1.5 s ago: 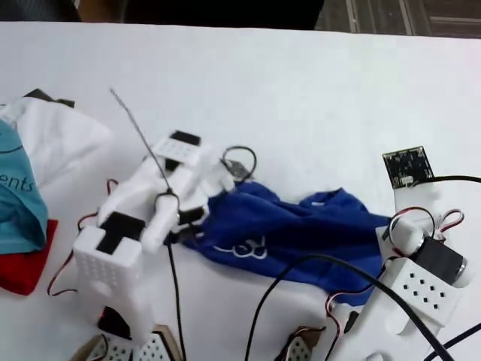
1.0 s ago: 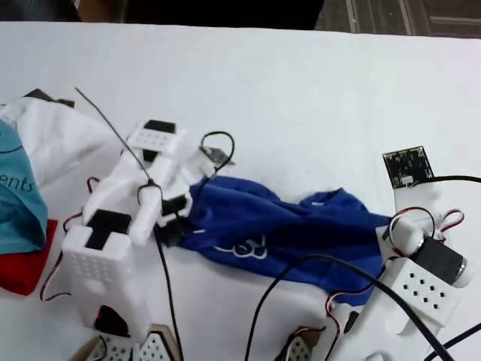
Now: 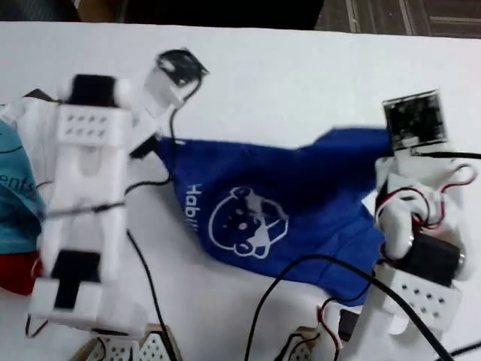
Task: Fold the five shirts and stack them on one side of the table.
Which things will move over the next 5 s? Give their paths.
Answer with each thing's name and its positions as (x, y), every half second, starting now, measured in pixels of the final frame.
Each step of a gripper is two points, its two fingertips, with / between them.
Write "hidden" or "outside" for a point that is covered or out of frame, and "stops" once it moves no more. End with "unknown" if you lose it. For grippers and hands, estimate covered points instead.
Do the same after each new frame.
blue printed T-shirt: (289, 207) (286, 209) (283, 210) (286, 234) (285, 242) (257, 221) (228, 219) (227, 226) stops
left gripper: (156, 149)/(162, 149) (96, 143)/(105, 146) (37, 137)/(48, 142) (21, 155)/(33, 158) (27, 165)/(39, 168) (66, 149)/(76, 154) (108, 140)/(115, 143) (115, 148)/(121, 148) (118, 153)/(123, 153) stops
right gripper: (392, 154)/(401, 156) (429, 146)/(437, 148) (466, 137)/(473, 140) (473, 206)/(479, 210) (469, 211)/(479, 215) (437, 141)/(460, 141) (370, 142)/(402, 138) (294, 141)/(319, 134) (229, 147)/(248, 138) (215, 153)/(227, 148) (216, 153)/(223, 150)

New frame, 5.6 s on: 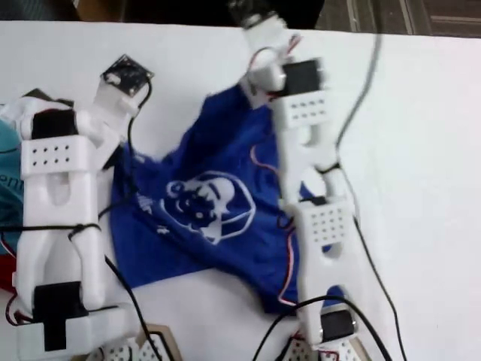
blue printed T-shirt: (229, 209) (244, 185) (270, 218) (284, 247) (274, 243) (254, 209) (232, 193) (239, 179) (291, 178) (274, 263) (281, 260)
left gripper: (117, 153)/(123, 153) (113, 129)/(119, 130) (63, 149)/(73, 152) (32, 164)/(45, 168) (41, 158)/(53, 163) (70, 133)/(81, 138) (120, 104)/(127, 106) (124, 92)/(131, 95) (77, 108)/(88, 112) (21, 170)/(36, 173) (19, 169)/(33, 173)
right gripper: (255, 94)/(262, 92) (328, 56)/(337, 54) (394, 165)/(413, 166) (444, 234)/(467, 238) (438, 203)/(457, 205) (386, 119)/(405, 117) (346, 81)/(357, 79) (375, 77)/(387, 75) (431, 132)/(461, 135) (449, 228)/(476, 237) (451, 232)/(477, 240)

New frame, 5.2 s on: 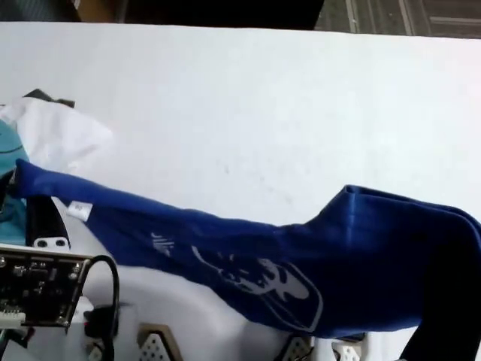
blue printed T-shirt: (284, 259) (265, 198) (247, 186) (247, 188) (246, 196) (245, 211) (245, 219) (245, 222) stops
left gripper: (18, 169)/(32, 173) (53, 126)/(64, 130) (135, 111)/(141, 112) (143, 108)/(149, 109) (149, 123)/(155, 123) (147, 167)/(153, 168) (142, 215)/(148, 215) (140, 246)/(146, 245) (138, 260)/(143, 258) (128, 248)/(141, 247) (129, 220)/(146, 224)
right gripper: (451, 233)/(477, 241) (431, 107)/(453, 109) (371, 91)/(383, 89) (351, 102)/(360, 101) (338, 128)/(345, 127) (336, 178)/(344, 176) (340, 227)/(347, 226) (340, 261)/(347, 259) (338, 274)/(346, 273) (344, 255)/(359, 254) (340, 221)/(360, 220)

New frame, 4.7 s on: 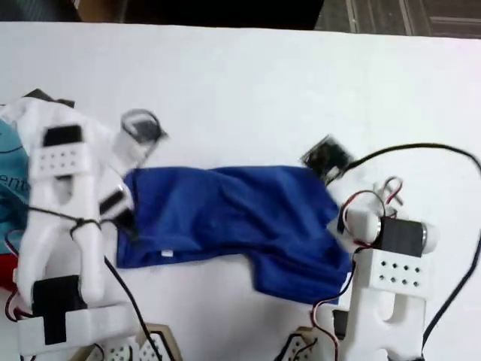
blue printed T-shirt: (245, 223) (245, 223) (245, 223) (245, 222) (247, 219) (254, 213) stops
left gripper: (123, 236)/(138, 238) (132, 210)/(151, 214) (140, 187)/(158, 191) (140, 179)/(146, 178) (139, 173)/(145, 172) (140, 159)/(147, 160) (158, 198)/(164, 197) (157, 234)/(163, 233) (150, 242)/(156, 240) (149, 256)/(155, 253) (149, 256)/(155, 253)
right gripper: (347, 240)/(367, 239) (335, 208)/(356, 208) (326, 182)/(346, 182) (330, 177)/(338, 178) (337, 172)/(344, 173) (346, 163)/(352, 164) (339, 183)/(346, 183) (330, 234)/(337, 233) (328, 245)/(335, 244) (321, 256)/(329, 254) (307, 271)/(319, 266)

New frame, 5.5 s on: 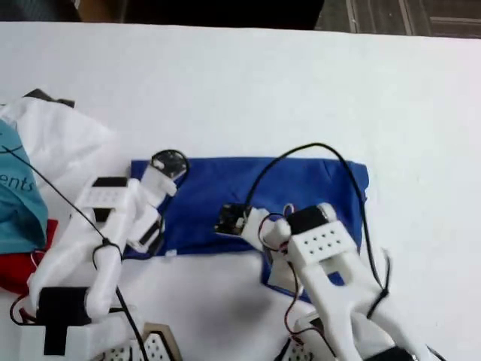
right gripper: (294, 287)/(310, 278) (294, 294)/(314, 284) (295, 296)/(315, 287) (298, 287)/(310, 282) (299, 277)/(308, 274) (298, 256)/(305, 253) (296, 235)/(303, 233) (303, 261)/(310, 259) (308, 257)/(314, 255) (306, 260)/(313, 258) (304, 272)/(311, 269)

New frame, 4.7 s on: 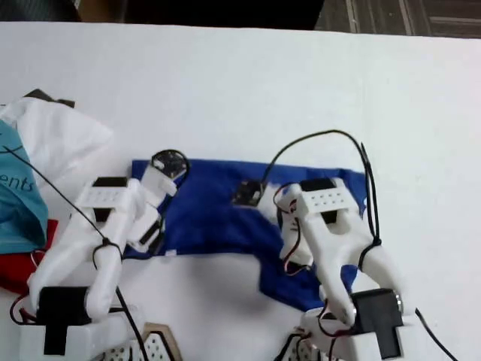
right gripper: (305, 270)/(312, 268) (303, 273)/(310, 270) (302, 275)/(308, 273) (313, 254)/(320, 253) (328, 227)/(335, 226) (343, 200)/(349, 200) (324, 237)/(334, 235) (306, 275)/(318, 270) (293, 297)/(310, 289) (291, 301)/(309, 291) (292, 292)/(300, 287)

